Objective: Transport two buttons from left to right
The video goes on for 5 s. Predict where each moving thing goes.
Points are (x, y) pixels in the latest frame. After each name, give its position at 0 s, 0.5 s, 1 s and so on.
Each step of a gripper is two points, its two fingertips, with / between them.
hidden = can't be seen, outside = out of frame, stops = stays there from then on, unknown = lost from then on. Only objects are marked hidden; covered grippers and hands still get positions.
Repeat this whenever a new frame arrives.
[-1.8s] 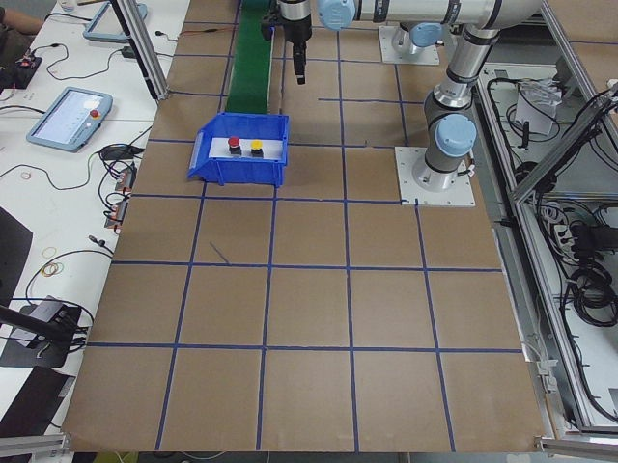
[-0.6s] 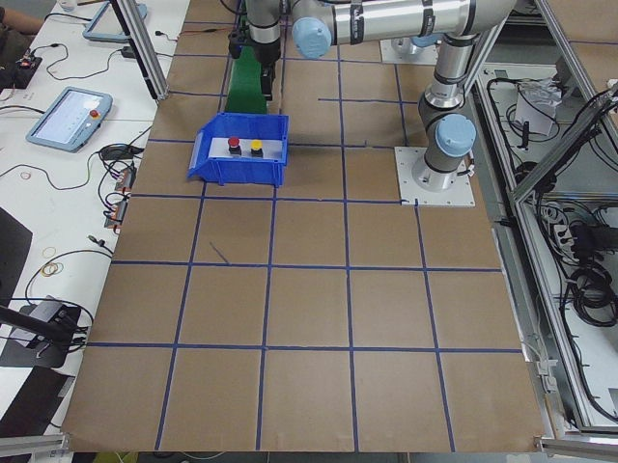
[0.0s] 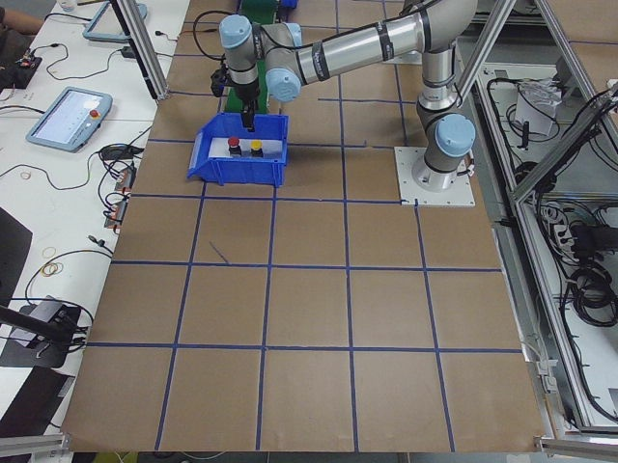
yellow push button: (256, 149) (256, 149) (256, 149) (256, 149) (256, 149) (256, 149) (256, 149) (257, 141) (260, 120) (263, 99) (262, 86)
robot's left gripper: (252, 132)/(255, 112) (253, 142)/(257, 123) (252, 147)/(256, 128) (254, 151)/(257, 132) (254, 155)/(258, 137) (255, 158)/(259, 139) (256, 159)/(259, 142) (256, 155)/(257, 146) (259, 139)/(260, 130) (269, 102)/(270, 93) (261, 85)/(261, 77)

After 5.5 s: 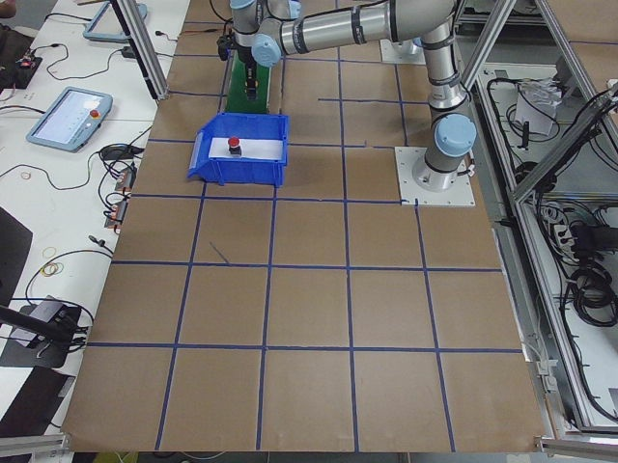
yellow push button: (252, 91) (249, 94) (247, 98) (246, 101) (246, 103) (247, 102) (247, 102) (247, 100) (248, 98) (248, 96) hidden
robot's left gripper: (252, 95)/(252, 87) (249, 99)/(249, 91) (246, 101)/(246, 94) (245, 104)/(246, 97) (246, 106)/(247, 99) (247, 107)/(248, 98) (245, 106)/(248, 91) (244, 95)/(246, 80) (235, 116)/(238, 97) (229, 133)/(232, 114) (228, 145)/(231, 127)

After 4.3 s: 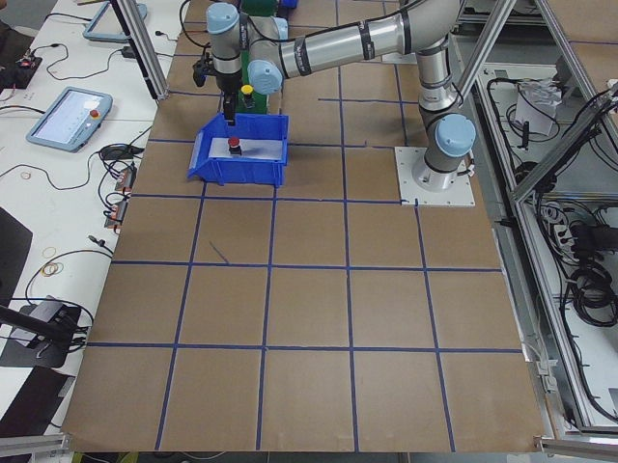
yellow push button: (248, 96) hidden hidden hidden hidden hidden (250, 81) (250, 78) (250, 76) hidden hidden
red push button: (235, 147) (235, 147) (235, 147) (235, 142) (237, 131) (239, 121) (243, 108) (242, 101) (241, 96) (241, 99) (240, 101)
robot's left gripper: (232, 126)/(235, 107) (228, 141)/(231, 122) (230, 151)/(233, 132) (233, 153)/(235, 135) (232, 148)/(234, 139) (231, 135)/(232, 126) (245, 102)/(246, 93) (247, 86)/(247, 78) (240, 96)/(240, 88) (241, 105)/(242, 97) (240, 103)/(241, 95)

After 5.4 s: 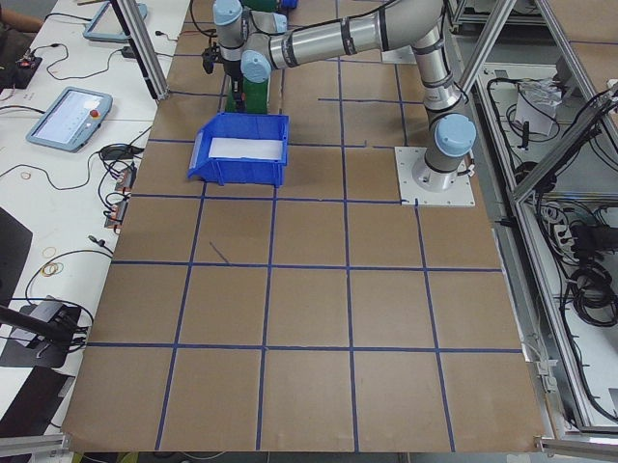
red push button: (239, 103) (239, 103) (239, 103) (239, 103) (240, 100) (241, 98) (241, 95) (241, 92) (242, 89) (242, 87) (243, 84)
robot's left gripper: (239, 105)/(240, 97) (239, 106)/(239, 98) (239, 107)/(239, 96) (238, 107)/(238, 89) (241, 88)/(243, 70) (267, 83)/(267, 63) (288, 85)/(286, 65) (292, 84)/(290, 64) (292, 85)/(290, 66) stops

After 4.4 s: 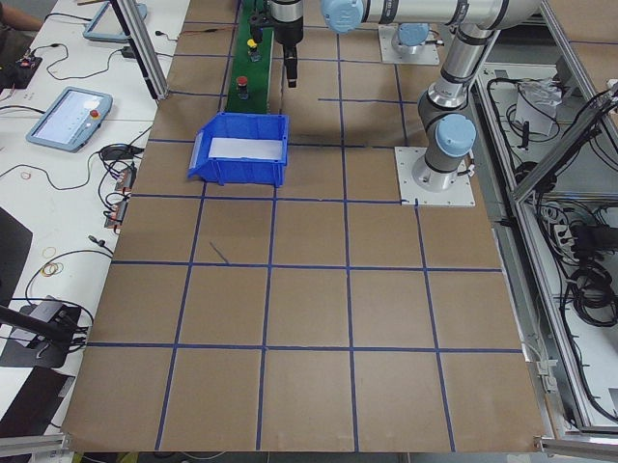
yellow push button: (253, 49) (253, 47) (254, 46) (254, 44) (255, 42) (255, 40) (256, 38) (256, 36) (256, 34) stops
red push button: (242, 87) (243, 85) (243, 82) (244, 80) (244, 78) (244, 75) (244, 73) (245, 71) (245, 69) stops
robot's right gripper: outside outside outside (267, 2)/outside (271, 3)/outside (272, 6)/(253, 1) stops

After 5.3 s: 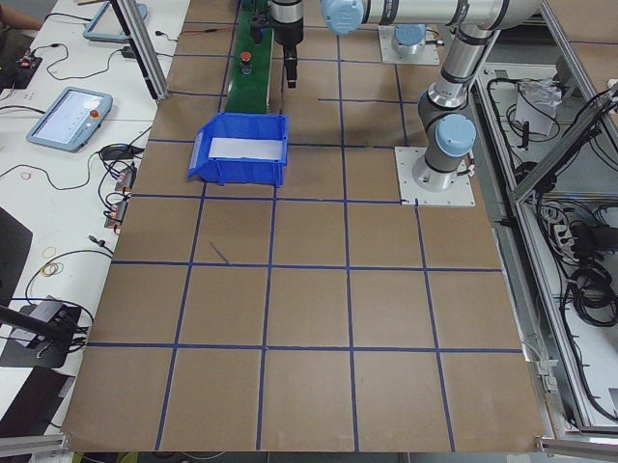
yellow push button: (257, 29) (257, 27) (257, 25) (257, 23) (257, 21) (258, 19) (258, 17) (259, 15) hidden hidden hidden
red push button: (246, 63) (246, 61) (246, 58) (246, 56) (247, 54) (247, 51) (247, 49) (248, 48) (248, 46) stops
robot's right gripper: (270, 6)/(251, 4) (271, 6)/(251, 5) (271, 6)/(251, 5) (270, 6)/(251, 5) (269, 9)/(249, 7) (267, 15)/(247, 13) (266, 16)/(246, 15) (266, 16)/(246, 15) (260, 16)/(251, 16) (256, 8)/(246, 7) outside

